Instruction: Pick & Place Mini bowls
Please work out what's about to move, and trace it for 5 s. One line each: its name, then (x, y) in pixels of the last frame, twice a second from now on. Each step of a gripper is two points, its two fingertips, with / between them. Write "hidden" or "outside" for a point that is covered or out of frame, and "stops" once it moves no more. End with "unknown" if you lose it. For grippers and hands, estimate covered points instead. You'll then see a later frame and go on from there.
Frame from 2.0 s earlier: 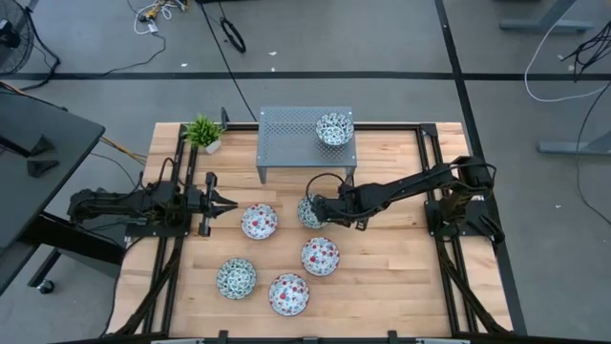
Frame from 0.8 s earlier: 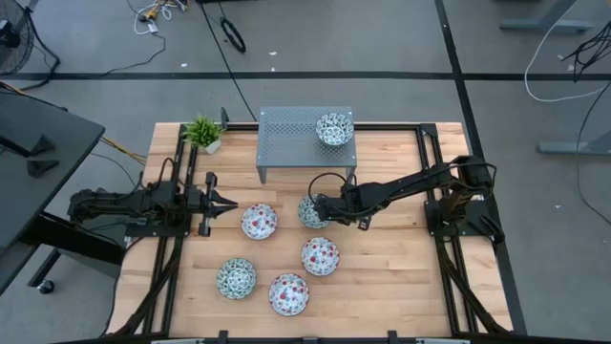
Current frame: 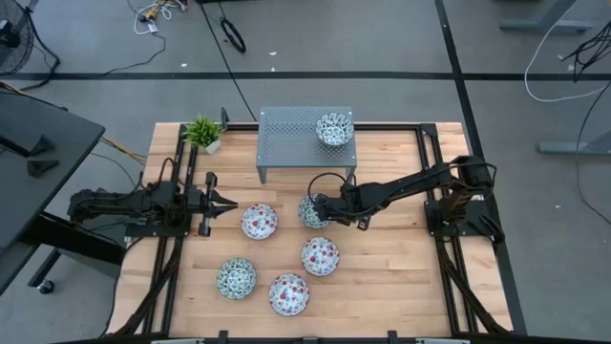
green patterned mini bowl: (314, 211) (314, 211) (314, 211) (314, 210) (309, 206) (306, 190) (305, 172) (312, 143) (327, 111) (339, 104) (334, 114)
robot's right gripper: (329, 215)/(334, 216) (329, 214)/(334, 216) (331, 214)/(331, 214) (330, 214)/(331, 214) (325, 209)/(325, 209) (317, 194)/(317, 194) (321, 177)/(321, 177) (328, 144)/(328, 144) (345, 115)/(345, 115) (356, 110)/(356, 110) (352, 117)/(352, 117)

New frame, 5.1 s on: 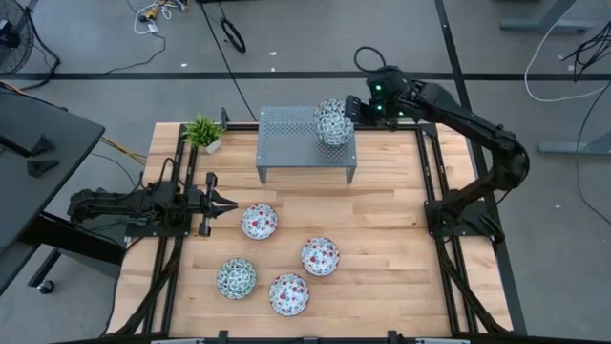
robot's right gripper: (351, 120)/(351, 120) (353, 126)/(353, 126) (354, 125)/(354, 125) (354, 125)/(354, 125) (352, 127)/(352, 127) (350, 126)/(352, 127) (348, 125)/(354, 127) (347, 121)/(354, 122) (342, 116)/(349, 112) (338, 111)/(340, 109) (351, 103)/(351, 103)

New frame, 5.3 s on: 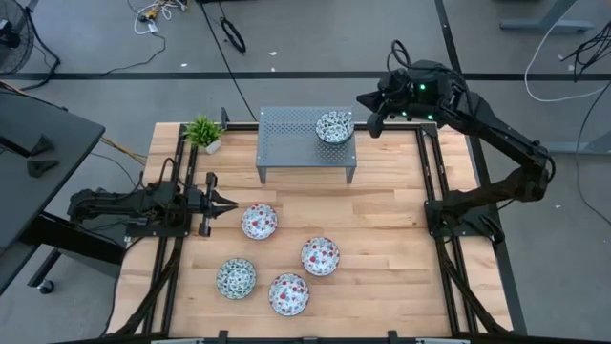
robot's right gripper: (357, 99)/(357, 99) (350, 116)/(350, 116) (352, 109)/(352, 109) (349, 114)/(349, 114) (351, 121)/(351, 121) (348, 128)/(348, 128) (348, 126)/(348, 126) (349, 128)/(349, 128) (346, 132)/(346, 132) (336, 169)/(336, 169) (334, 183)/(334, 183)

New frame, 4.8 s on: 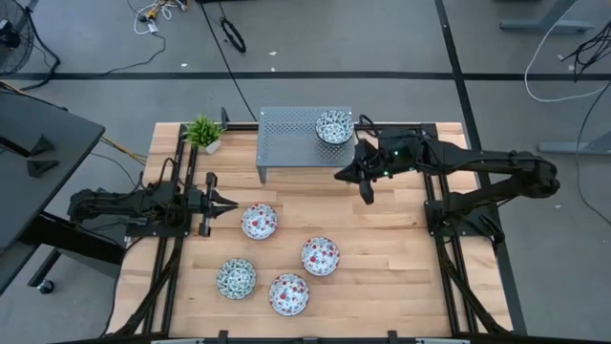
robot's right gripper: (335, 178)/(335, 178) (334, 190)/(334, 190) (335, 198)/(335, 198) (336, 208)/(336, 208) (334, 214)/(334, 214) (331, 208)/(331, 208) (330, 205)/(330, 205) (335, 195)/(335, 195) (336, 186)/(336, 186) (332, 194)/(332, 194) (329, 213)/(329, 213)

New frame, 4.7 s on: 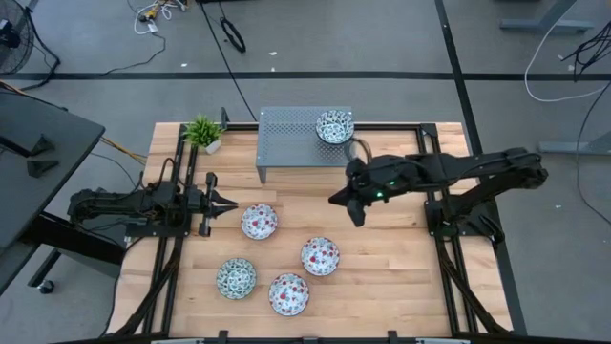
robot's right gripper: (329, 202)/(329, 202) (330, 219)/(330, 219) (327, 232)/(327, 232) (326, 241)/(327, 238) (328, 248)/(332, 236) (325, 247)/(328, 234) (326, 246)/(329, 232) (326, 245)/(328, 234) (327, 244)/(328, 239) (327, 243)/(327, 243) (321, 243)/(321, 243)

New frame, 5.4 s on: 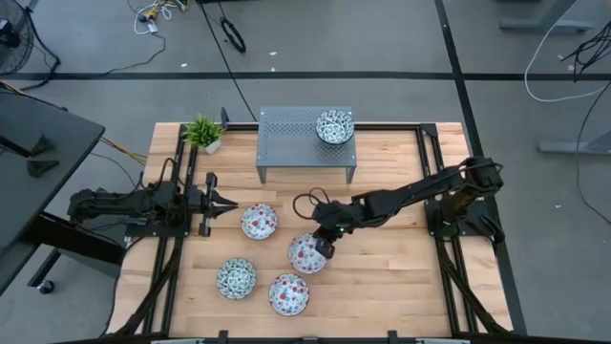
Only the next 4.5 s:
red floral mini bowl: (308, 253) (286, 227) (274, 177) (280, 124) (286, 95) (287, 97) (284, 111) (285, 115) (286, 120) (287, 124)
robot's right gripper: (312, 236)/(312, 236) (293, 209)/(293, 209) (285, 159)/(285, 159) (294, 108)/(294, 108) (305, 84)/(305, 84) (297, 81)/(297, 81) (298, 101)/(298, 101) (299, 106)/(299, 106) (299, 112)/(299, 112) (301, 115)/(301, 115)

